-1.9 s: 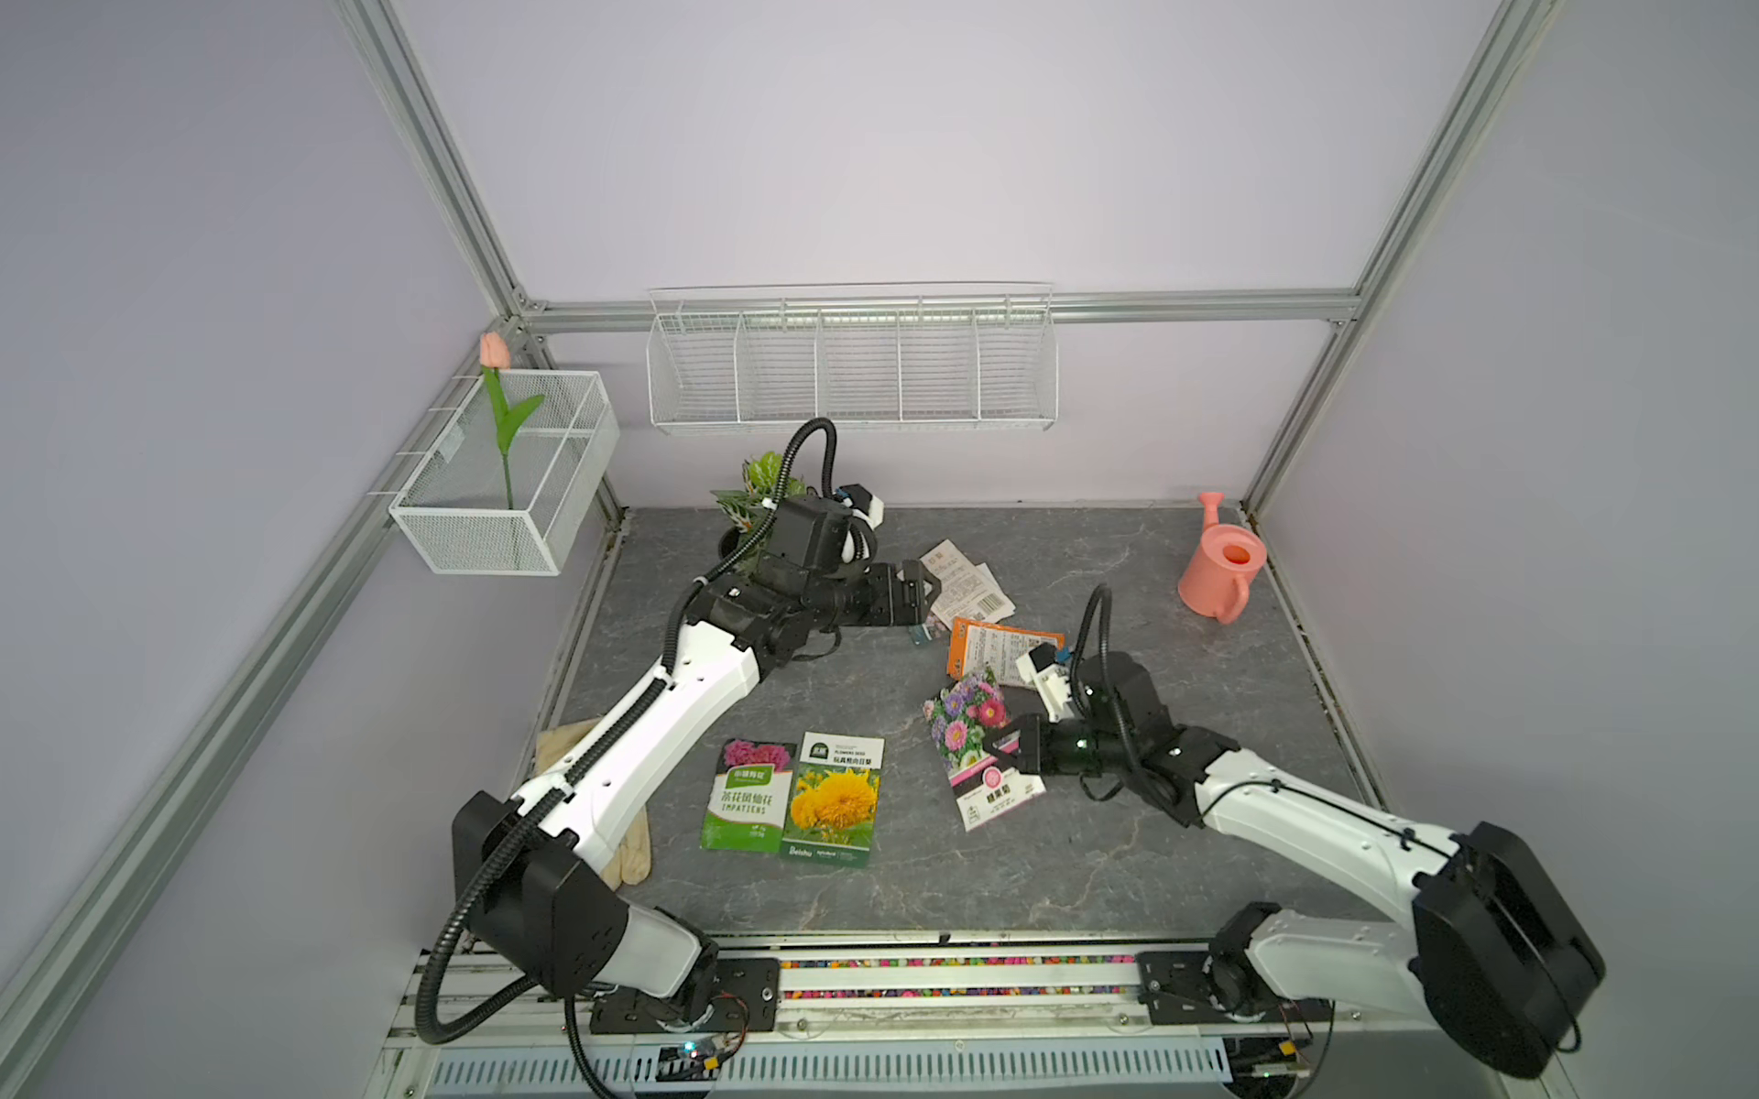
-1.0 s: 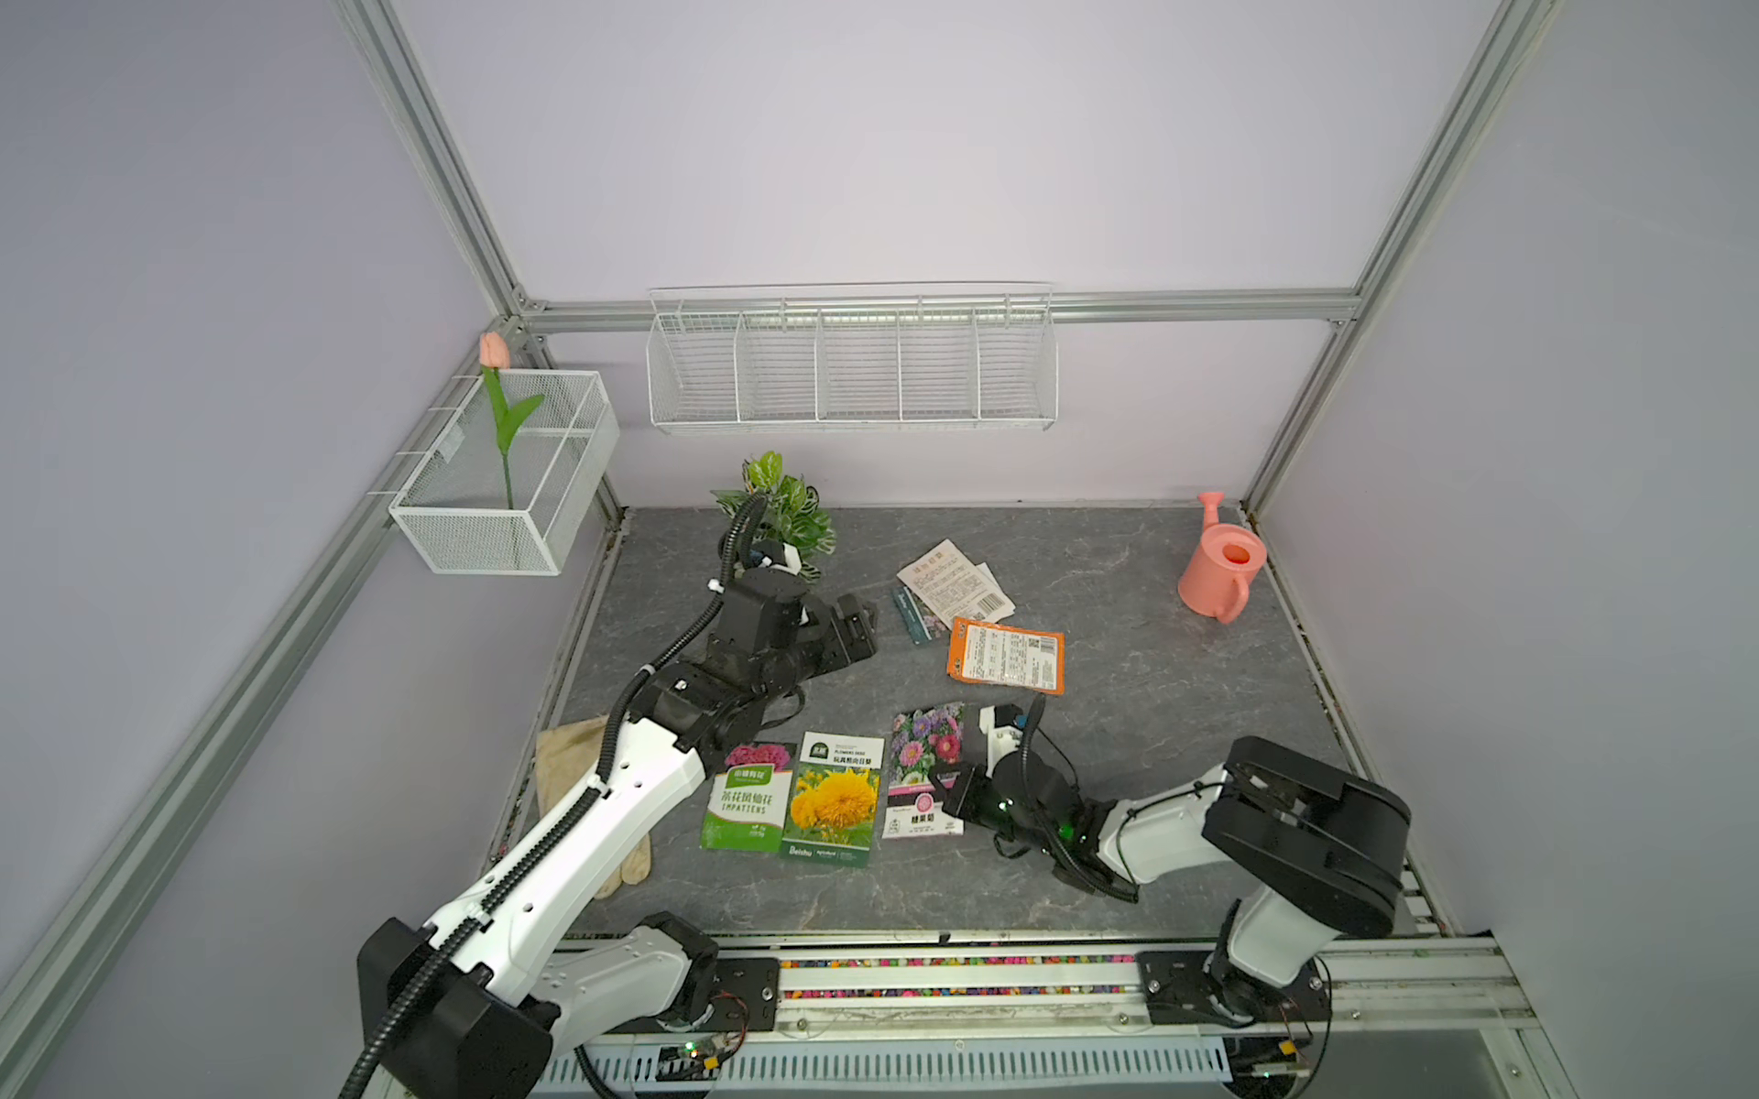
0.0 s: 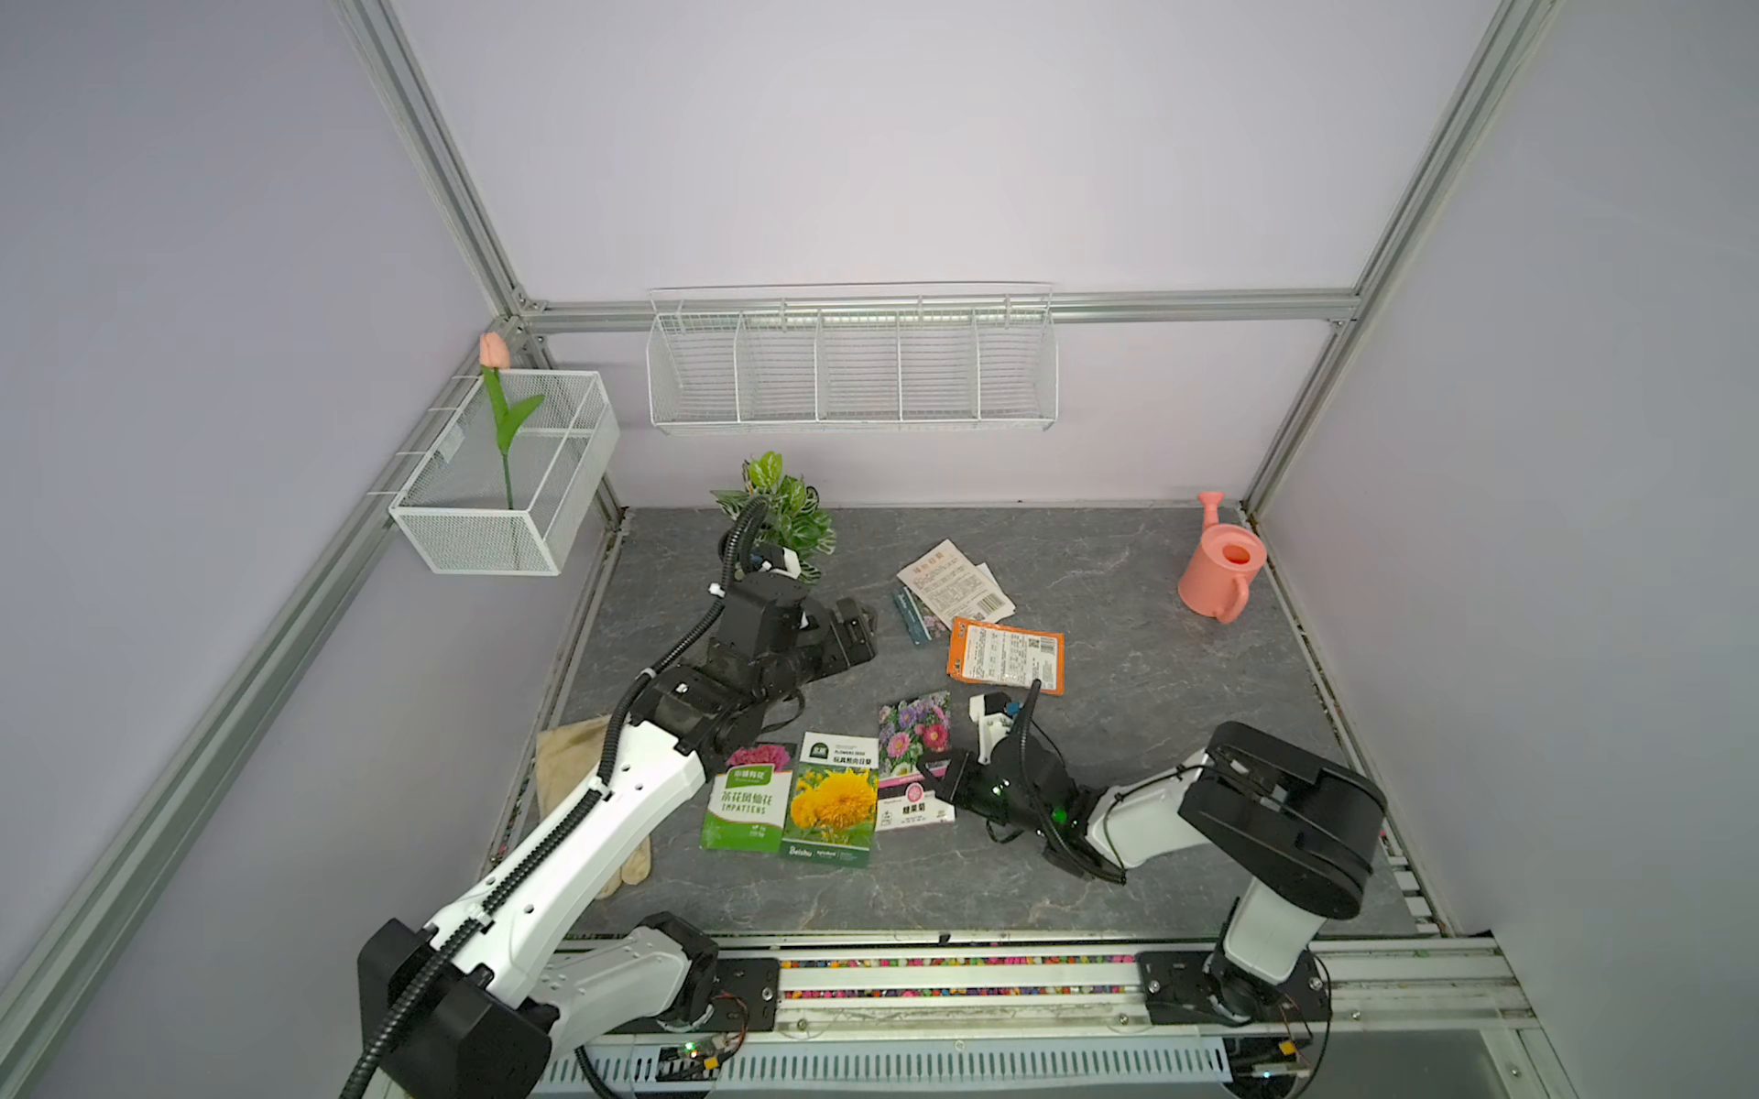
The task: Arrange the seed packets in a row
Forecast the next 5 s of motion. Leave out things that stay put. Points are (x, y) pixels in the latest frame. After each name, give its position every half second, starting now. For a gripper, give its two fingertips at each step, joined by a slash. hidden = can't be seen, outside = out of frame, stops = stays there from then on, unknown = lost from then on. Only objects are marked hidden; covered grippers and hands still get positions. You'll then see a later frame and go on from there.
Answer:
robot's left gripper: (809, 636)/(872, 613) (809, 638)/(872, 615) (809, 638)/(872, 615) (810, 638)/(872, 615) (810, 639)/(872, 615) (810, 640)/(871, 616) (813, 641)/(874, 617) (904, 621)/(963, 609) (933, 653)/(987, 644) (947, 653)/(990, 643) (985, 644)/(988, 644)
robot's right gripper: (918, 760)/(920, 761) (922, 760)/(924, 761) (916, 752)/(918, 753) (928, 771)/(931, 773) (927, 786)/(931, 789) (913, 784)/(932, 794) (929, 770)/(978, 794) (1060, 633)/(1107, 658) (1035, 631)/(1071, 655) (1021, 612)/(1049, 636) (1020, 612)/(1048, 636)

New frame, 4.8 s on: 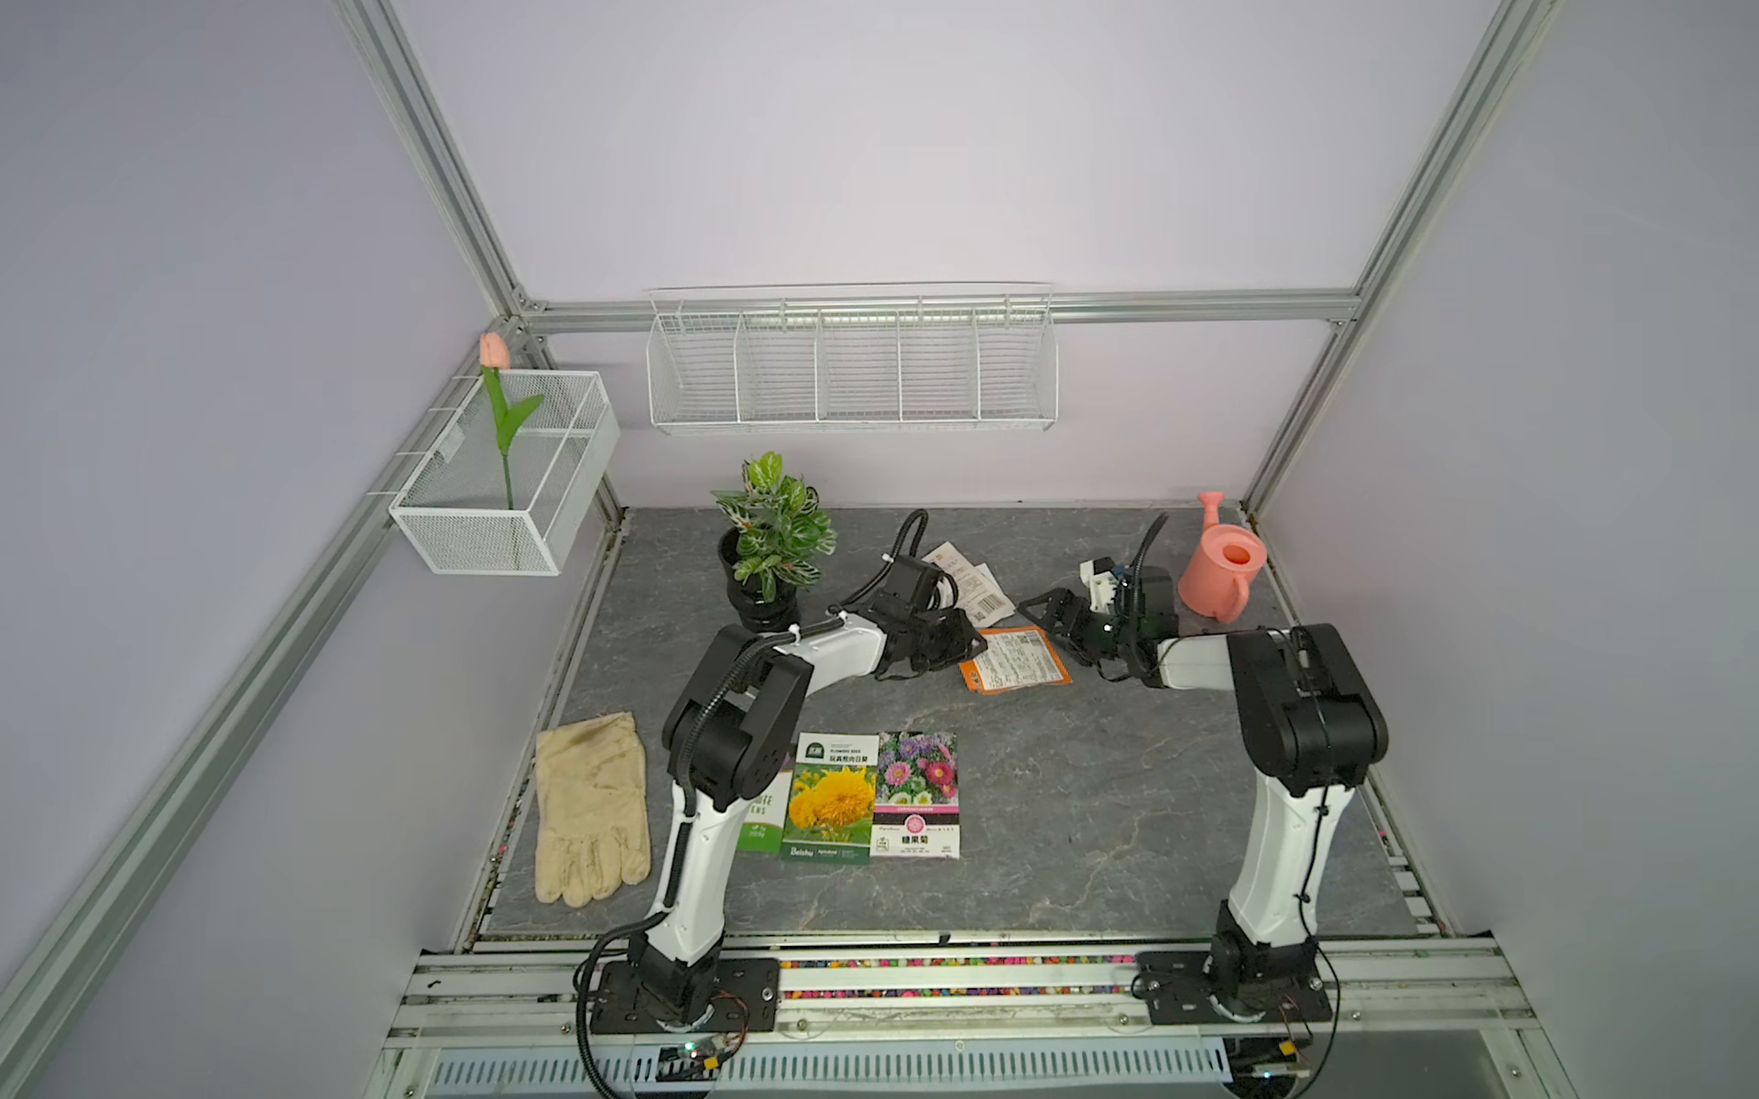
orange marigold seed packet: (1014, 659) (1014, 620) (1012, 626) (1019, 637) (1015, 687) (1009, 740) (1007, 783) (1008, 795) (1007, 786) (1005, 788) (997, 797)
robot's left gripper: (974, 651)/(988, 646) (994, 602)/(996, 601) (992, 612)/(994, 610) (997, 618)/(999, 617) (941, 611)/(987, 576) (884, 601)/(939, 573) (876, 605)/(932, 580) stops
robot's right gripper: (1019, 608)/(1045, 633) (1014, 655)/(1066, 655) (1009, 690)/(1070, 655) (1033, 655)/(1037, 653) (1038, 672)/(1041, 670) (1014, 755)/(1016, 754) (1027, 790)/(1029, 791) (1036, 801)/(1038, 802) (1027, 789)/(1030, 789) (1026, 789)/(1029, 789) (1014, 795)/(1031, 791)

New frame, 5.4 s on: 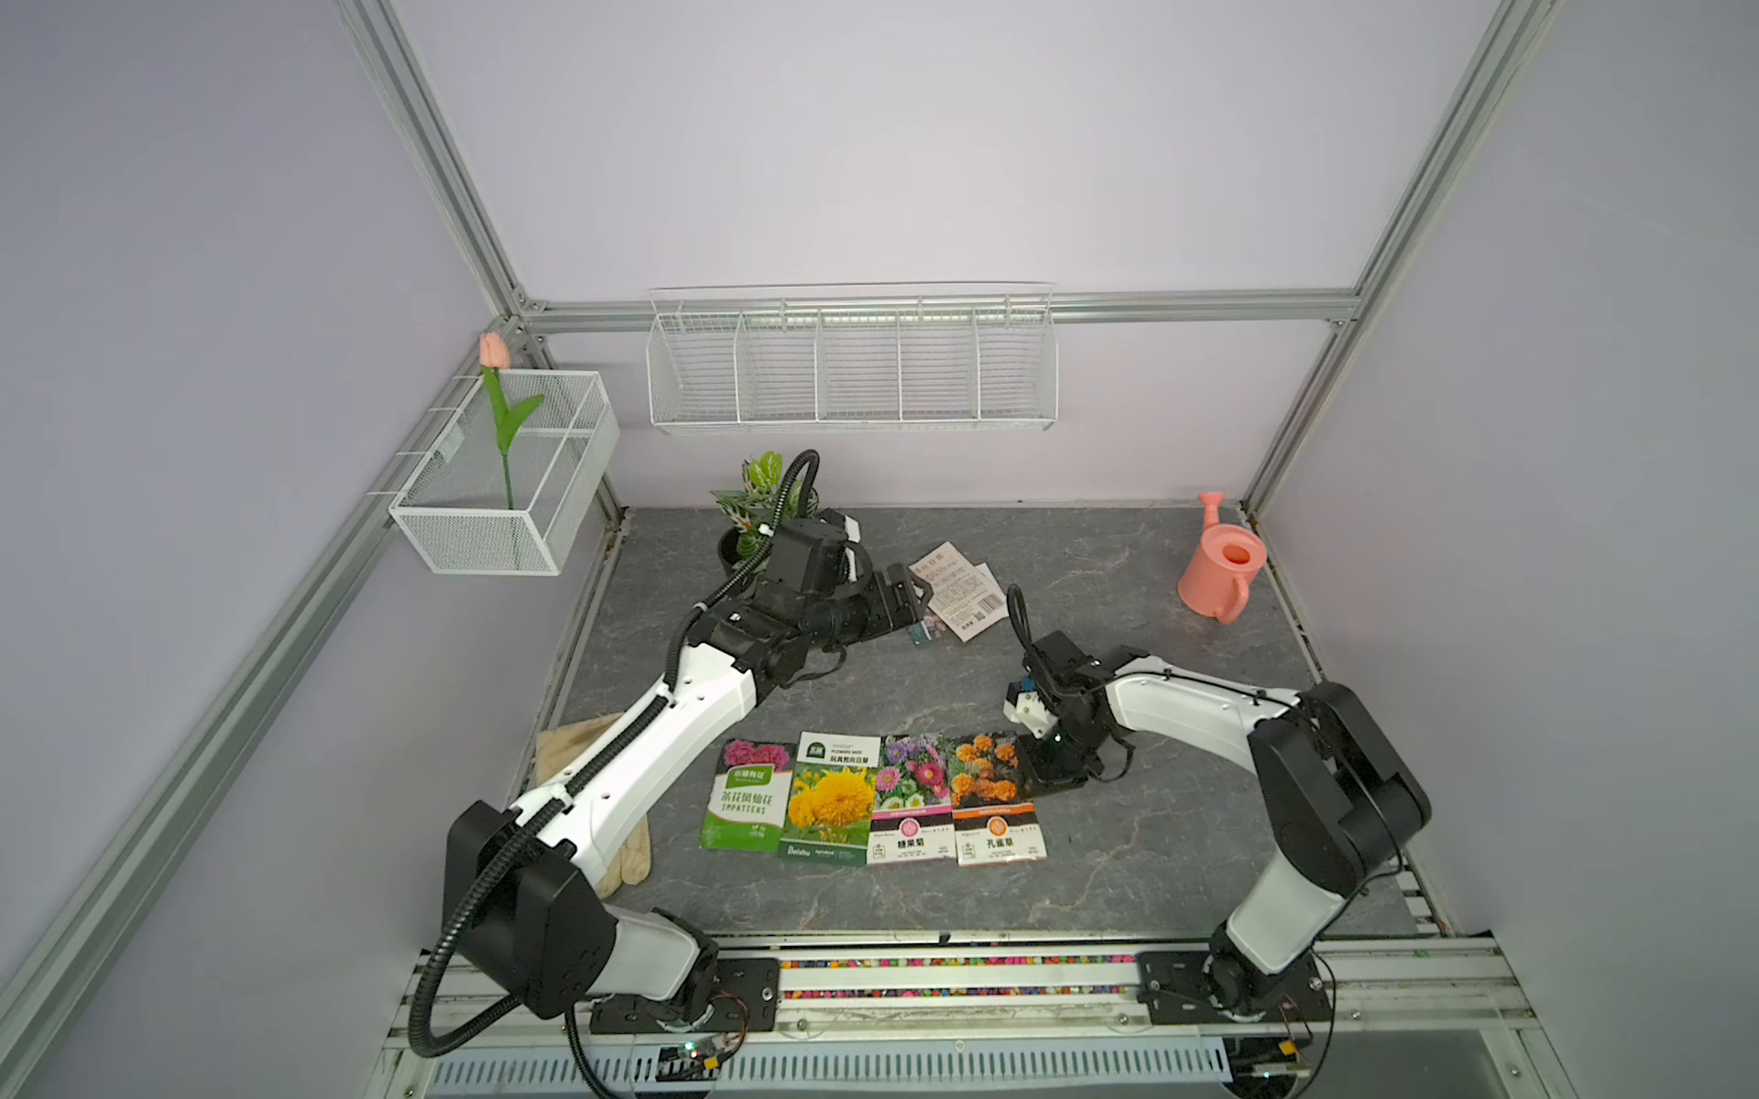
robot's left gripper: (873, 612)/(929, 591) (861, 619)/(917, 598) (816, 649)/(877, 626) (810, 648)/(871, 625) (810, 648)/(871, 625) (811, 649)/(872, 626) (820, 723)/(880, 703) (814, 752)/(874, 730) (816, 748)/(875, 727) (911, 623)/(968, 605) (924, 616)/(969, 593)
robot's right gripper: (1021, 796)/(1037, 793) (989, 782)/(1022, 772) (902, 773)/(931, 762) (899, 775)/(928, 766) (909, 775)/(939, 767) (930, 767)/(965, 758) (985, 809)/(1023, 799) (977, 814)/(1014, 806) (979, 811)/(1023, 800) (993, 634)/(1046, 637) (973, 574)/(1014, 587)

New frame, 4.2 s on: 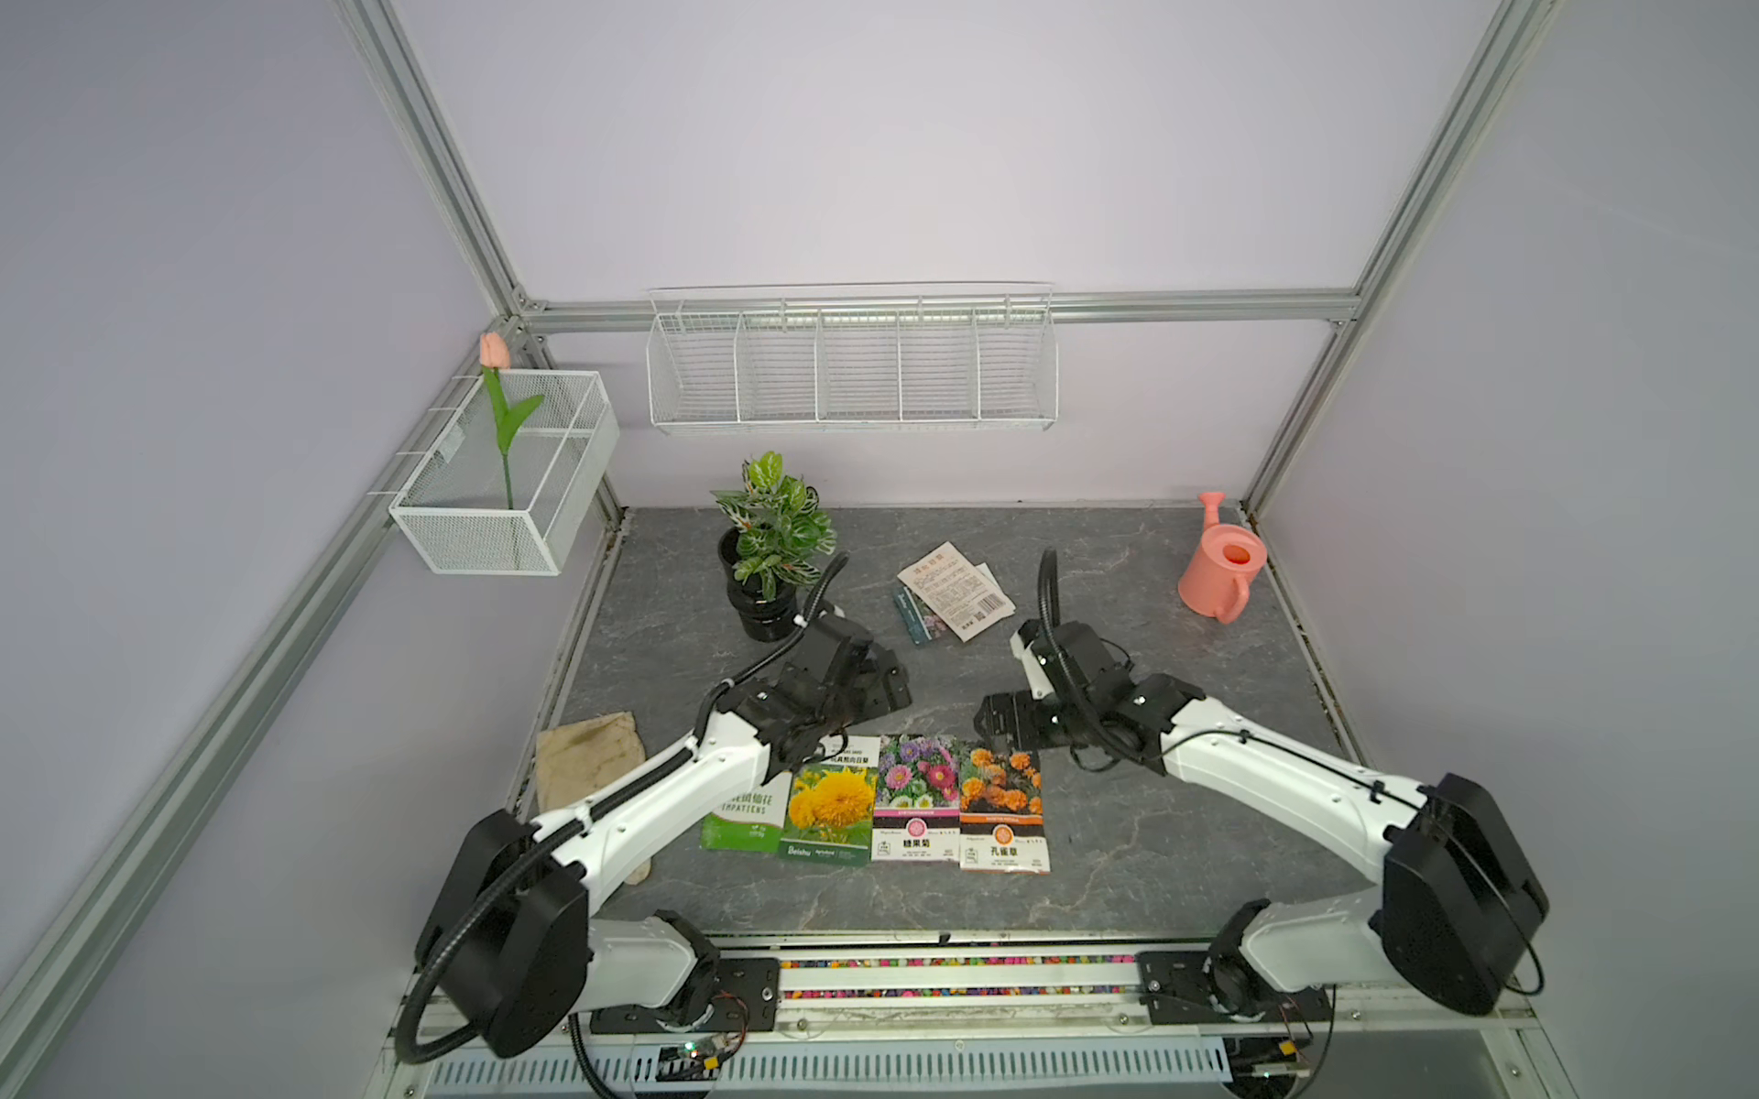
cream seed packet with striped awning: (956, 588) (958, 588) (960, 588) (962, 588) (978, 593) (990, 618) (992, 621) (985, 599) (977, 572) (982, 577) (996, 630)
robot's left gripper: (844, 695)/(903, 674) (925, 617)/(976, 597) (933, 606)/(975, 583) (933, 596)/(969, 573) (945, 598)/(975, 576) (941, 603)/(974, 579) (952, 625)/(987, 602) (959, 627)/(993, 605) (946, 593)/(986, 569) (941, 604)/(983, 572) (952, 630)/(986, 603)
robot's right gripper: (977, 724)/(1037, 717) (994, 594)/(1041, 604) (962, 562)/(997, 578) (977, 576)/(988, 589) (991, 596)/(992, 598) (1031, 616)/(1033, 617) (1012, 636)/(1030, 647) (1015, 643)/(1016, 644) (1012, 638)/(1015, 637) (1030, 658)/(1032, 656) (1013, 660)/(1015, 659)

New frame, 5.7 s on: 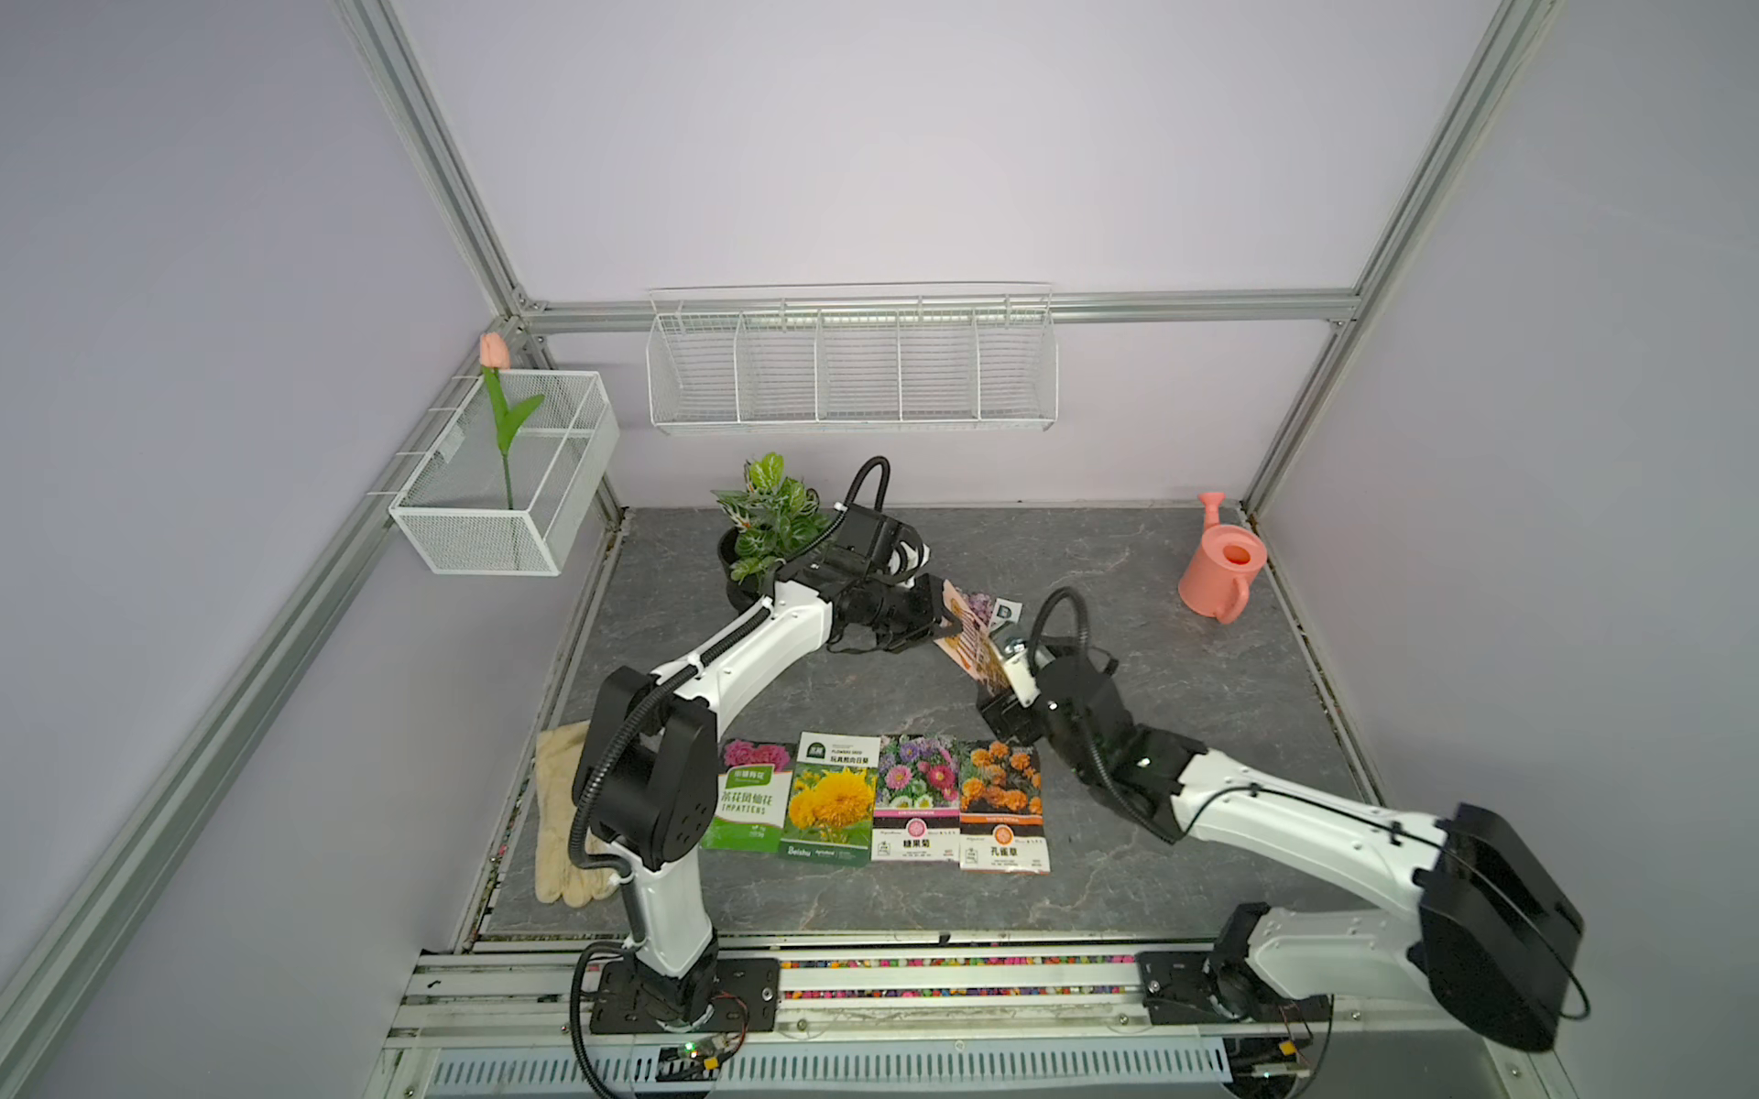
cream seed packet with striped awning: (973, 640) (989, 681) (1017, 690) (1008, 696) (1066, 706) (1106, 778) (1101, 786) (1096, 795) (1091, 802) stops
robot's left gripper: (959, 630)/(961, 629) (971, 658)/(973, 658) (993, 664)/(994, 664) (958, 625)/(984, 623) (931, 659)/(970, 655) (953, 658)/(991, 653) (946, 654)/(984, 650) (941, 655)/(980, 650) (939, 655)/(978, 650) (935, 657)/(976, 651) (922, 621)/(964, 612)
robot's right gripper: (981, 683)/(1040, 641) (1036, 682)/(1072, 675) (1034, 670)/(1039, 671) (1030, 678)/(1030, 678) (1092, 695)/(1093, 695) (1132, 783)/(1133, 784) (1133, 795)/(1134, 796) (1128, 797)/(1131, 800) (1123, 804)/(1137, 815) (1122, 785)/(1158, 809) (1024, 630)/(1074, 650)

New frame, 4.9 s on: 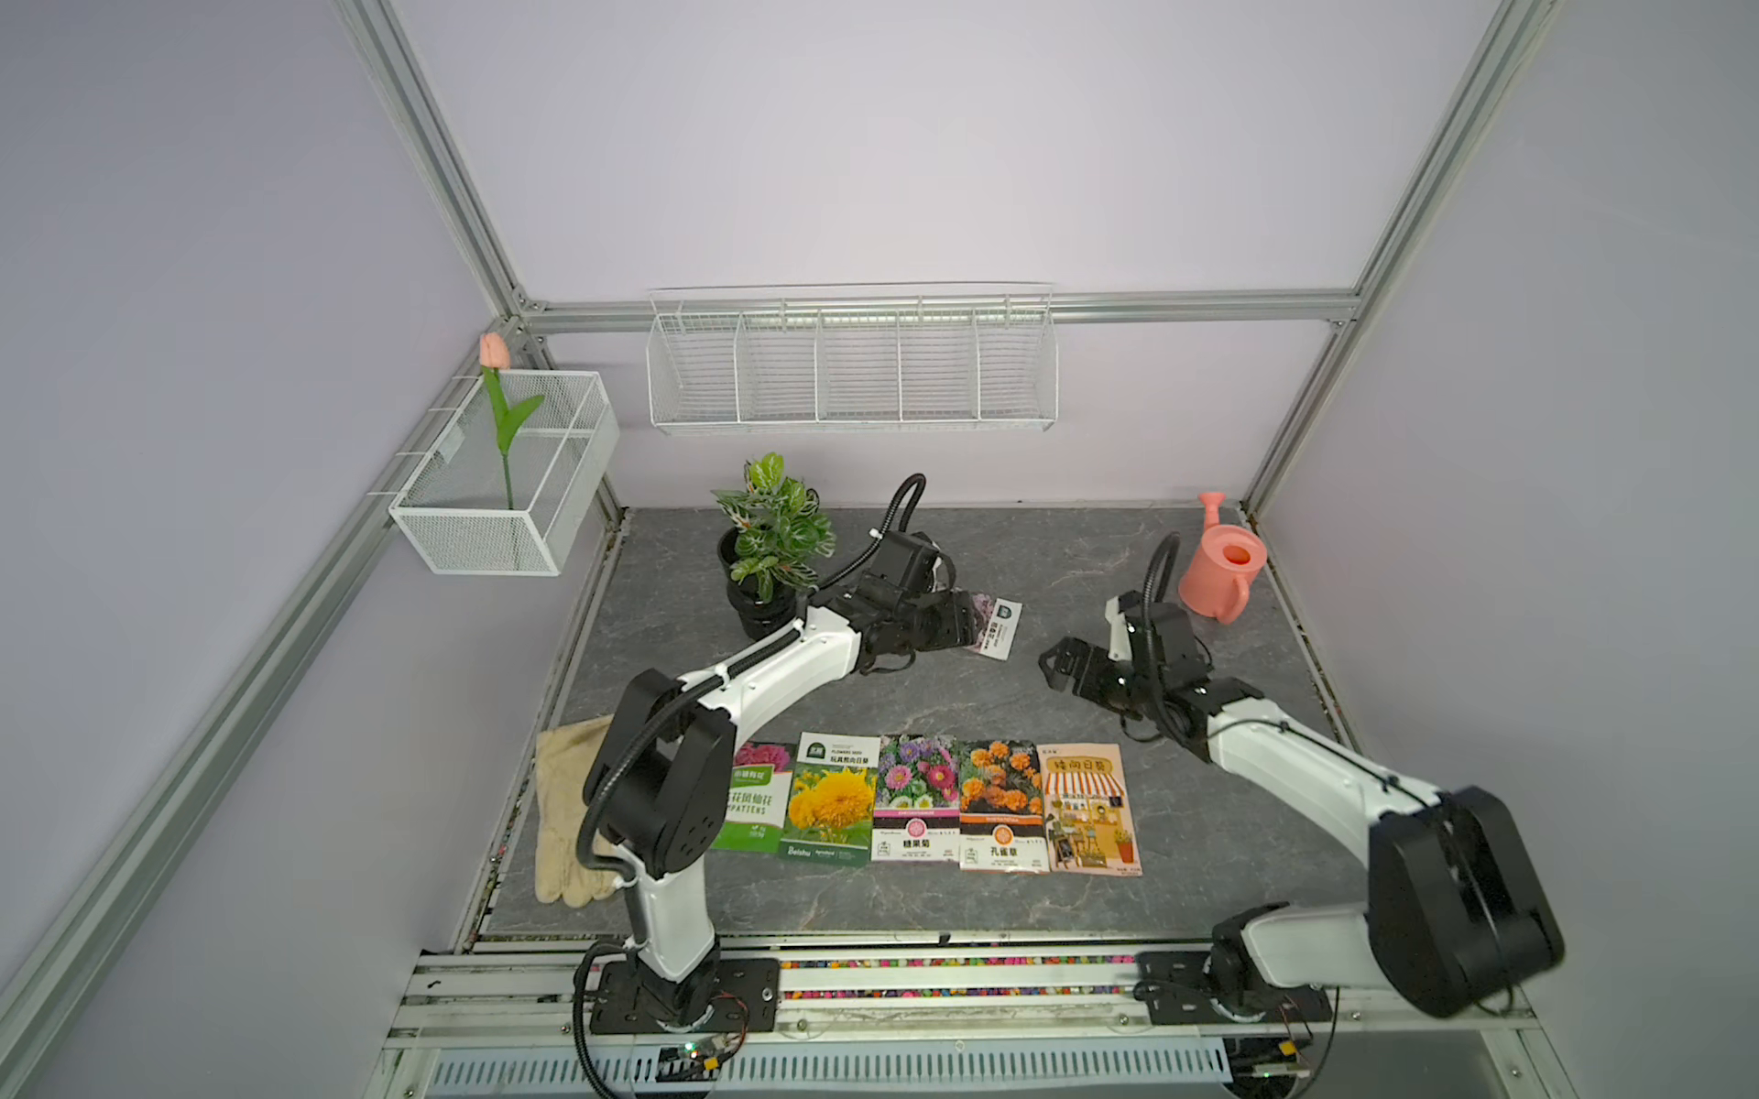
purple flower seed packet with teal edge: (965, 618) (965, 618) (978, 613) (991, 623) (995, 611) (974, 636) (976, 640) (984, 644) (1043, 654) (1093, 691) (1133, 738)
robot's left gripper: (937, 629)/(981, 622) (894, 609)/(933, 597) (919, 613)/(947, 601) (939, 626)/(954, 619) (909, 583)/(962, 580) (933, 596)/(975, 606) (945, 609)/(977, 620) (973, 628)/(976, 629) (1012, 658)/(1015, 657) (1133, 699)/(1135, 698) (1159, 741)/(1162, 739)
robot's right gripper: (1042, 661)/(1095, 682) (1004, 589)/(1039, 611) (987, 586)/(1012, 609) (1007, 614)/(1008, 616) (1014, 593)/(1014, 593) (987, 617)/(987, 617) (992, 618)/(991, 618) (994, 618)/(991, 617) (1116, 597)/(1157, 622) (1211, 694)/(1266, 735) (1208, 717)/(1255, 764)

